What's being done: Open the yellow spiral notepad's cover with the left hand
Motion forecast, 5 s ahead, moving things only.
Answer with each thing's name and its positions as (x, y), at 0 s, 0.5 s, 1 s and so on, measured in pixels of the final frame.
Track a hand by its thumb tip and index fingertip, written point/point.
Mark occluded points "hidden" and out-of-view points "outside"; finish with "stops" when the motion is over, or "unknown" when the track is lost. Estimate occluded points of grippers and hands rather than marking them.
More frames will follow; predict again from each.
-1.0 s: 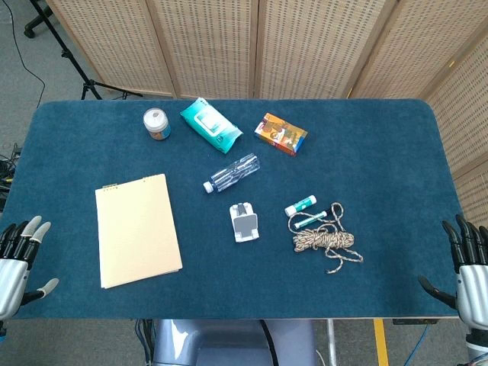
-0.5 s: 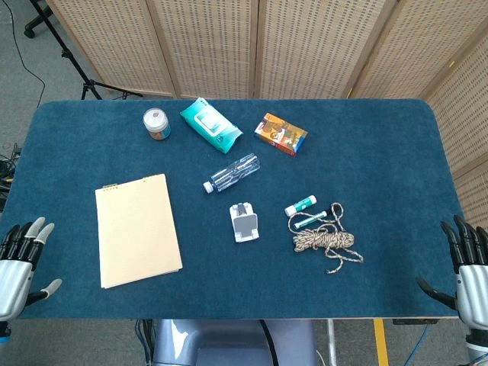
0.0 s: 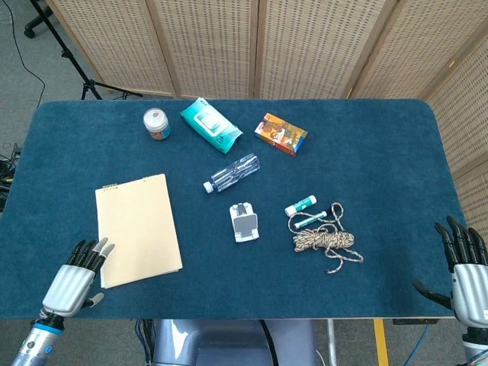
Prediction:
yellow spiral notepad: (136, 230) (136, 230) (136, 230) (136, 230) (136, 229) (136, 229) (136, 231) (136, 238) (136, 244) (132, 239) (125, 224)
left robot hand: (102, 295)/(114, 246) (108, 287)/(117, 259) (110, 292)/(119, 264) (108, 289)/(116, 263) (106, 287)/(113, 264) (105, 285)/(112, 268) (104, 282)/(111, 273) (107, 287)/(114, 278) (97, 262)/(103, 256) (63, 210)/(69, 203) (53, 167)/(40, 149)

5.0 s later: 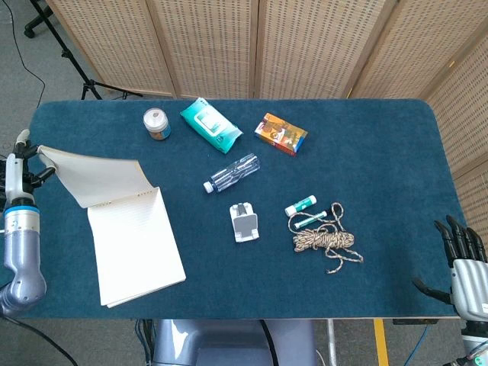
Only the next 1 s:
yellow spiral notepad: (125, 224) (120, 208) (127, 210)
left robot hand: (53, 167)/(40, 149) (49, 154)/(33, 137) (65, 149)/(11, 112)
right robot hand: (414, 280)/(436, 223) (410, 280)/(430, 222) (408, 283)/(426, 223)

